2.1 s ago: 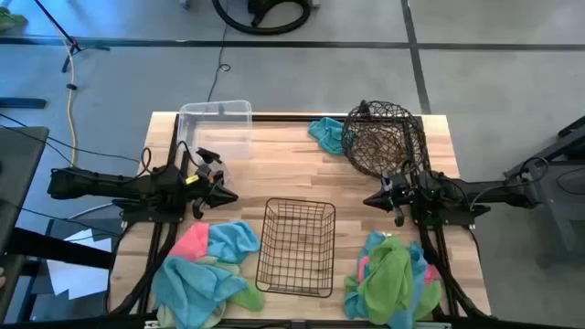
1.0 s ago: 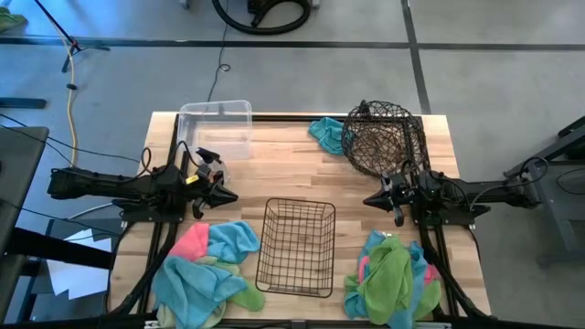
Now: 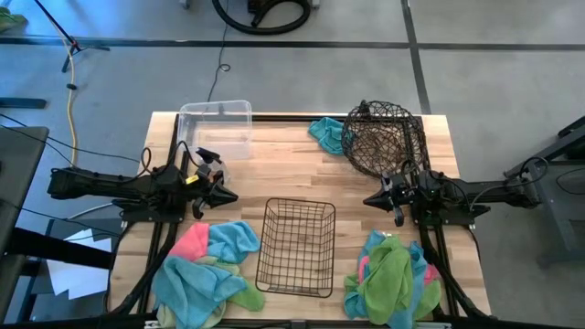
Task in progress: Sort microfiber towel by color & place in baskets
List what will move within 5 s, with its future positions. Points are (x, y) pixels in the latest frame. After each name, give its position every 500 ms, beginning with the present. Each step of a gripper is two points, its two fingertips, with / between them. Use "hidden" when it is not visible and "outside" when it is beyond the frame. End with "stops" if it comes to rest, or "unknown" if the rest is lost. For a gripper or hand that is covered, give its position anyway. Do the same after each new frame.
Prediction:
robot's left gripper: (238, 198)/(237, 199) (222, 140)/(222, 141) (278, 123)/(282, 128) (307, 133)/(315, 140) (323, 138)/(330, 144) (324, 140)/(332, 146) (328, 137)/(337, 143) (332, 143)/(342, 148) (331, 146)/(340, 153) (331, 144)/(340, 150) (332, 154)/(337, 159)

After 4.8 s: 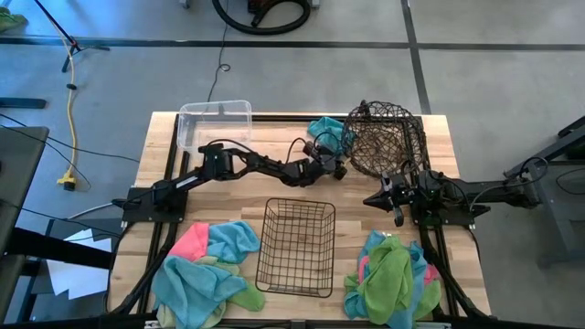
teal towel: (330, 135) (326, 144) (313, 154) (300, 163) (294, 166) (295, 167) (297, 163) (299, 141) (295, 136) (288, 147) (286, 154)
robot's left gripper: (331, 148)/(339, 154) (326, 166)/(328, 168) (307, 175)/(308, 177) (289, 181)/(290, 182) (281, 172)/(281, 173) (287, 163)/(288, 165) (288, 164)/(288, 165) (288, 127)/(288, 127) (282, 127)/(282, 127) (265, 137)/(265, 137) (271, 148)/(271, 148)

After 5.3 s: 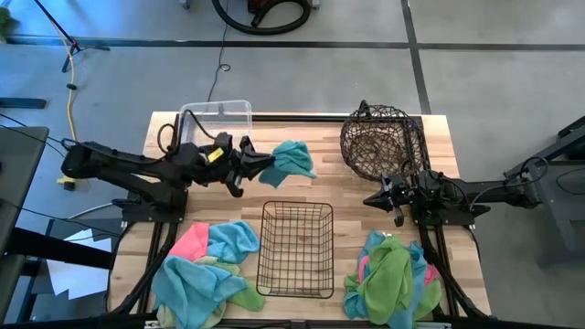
teal towel: (289, 162) (310, 230) (307, 250) (302, 259) (299, 262) stops
robot's left gripper: (277, 160)/(277, 160) (299, 228)/(299, 228) (300, 248)/(300, 248) (297, 248)/(295, 256) (297, 238)/(292, 255) (281, 222)/(278, 237) (277, 199)/(278, 209) (272, 184)/(274, 195) (222, 219)/(226, 228) (181, 249)/(183, 262) (176, 256)/(178, 270)
robot's right gripper: (363, 203)/(363, 203) (363, 203)/(363, 203) (363, 203)/(363, 203) (363, 203)/(363, 203) (363, 203)/(363, 203) (363, 203)/(363, 203) (363, 193)/(363, 193) (389, 145)/(388, 145) (346, 143)/(351, 134) (333, 161)/(339, 150) (333, 166)/(339, 154)

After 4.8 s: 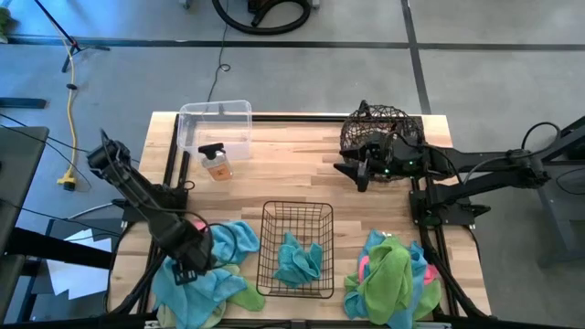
light blue towel: (194, 289) (194, 290) (195, 290) (218, 239) (242, 213) (269, 189) (292, 216) (294, 241) (301, 237) (304, 242) (304, 242)
robot's left gripper: (179, 252)/(181, 266) (174, 262)/(175, 271) (177, 265)/(177, 265) (206, 230)/(206, 230) (240, 179)/(240, 179) (251, 171)/(251, 171) (287, 199)/(287, 199) (300, 229)/(300, 229) (306, 234)/(306, 234) (304, 239)/(303, 246) (285, 211)/(285, 226)
robot's right gripper: (333, 165)/(339, 154) (333, 166)/(339, 154) (335, 165)/(340, 153) (345, 159)/(350, 147) (351, 146)/(352, 135) (356, 140)/(355, 129) (357, 142)/(355, 130) (359, 144)/(357, 132) (359, 146)/(356, 134) (357, 150)/(354, 137) (358, 151)/(354, 138)

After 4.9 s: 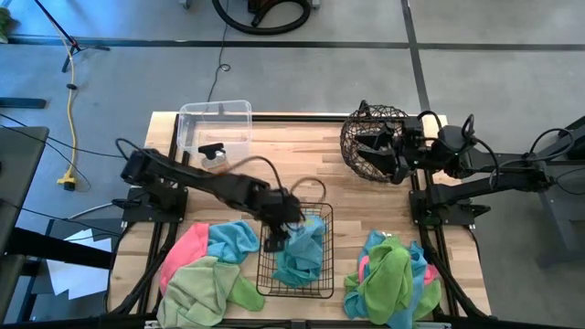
green towel: (387, 281) (387, 281) (387, 281) (387, 281) (387, 281) (387, 283) (387, 277) (377, 256) (346, 235) (313, 212) (303, 174)
robot's left gripper: (289, 220)/(289, 234) (278, 170)/(279, 187) (265, 182)/(263, 195) (259, 179)/(257, 192) (260, 182)/(258, 194) (260, 182)/(257, 193) (252, 173)/(248, 184) (220, 146)/(210, 158) (221, 144)/(214, 157) (222, 141)/(217, 154) (243, 148)/(248, 163)
robot's right gripper: (357, 151)/(354, 138) (360, 148)/(356, 136) (355, 150)/(351, 137) (345, 178)/(346, 167) (394, 251)/(406, 241) (393, 263)/(407, 255) (399, 263)/(400, 263) (395, 243)/(395, 242) (370, 227)/(370, 226) (327, 205)/(327, 204) (324, 174)/(324, 174)

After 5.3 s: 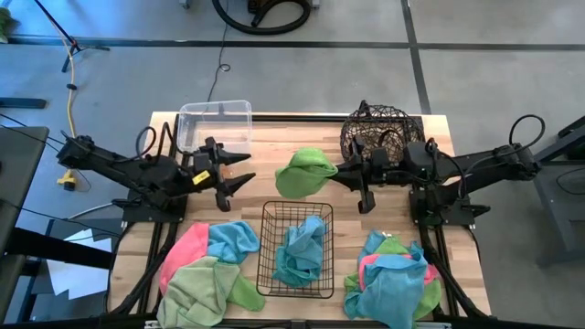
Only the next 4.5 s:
green towel: (304, 174) (304, 175) (319, 170) (342, 161) (366, 153) (375, 149) stops
robot's right gripper: (324, 173)/(324, 172) (324, 173)/(324, 173) (332, 145)/(332, 145) (383, 120)/(383, 120) (387, 138)/(387, 138) (378, 142)/(385, 140) (371, 142)/(385, 137) (353, 182)/(360, 174) (366, 246)/(372, 234) (392, 276)/(402, 262)

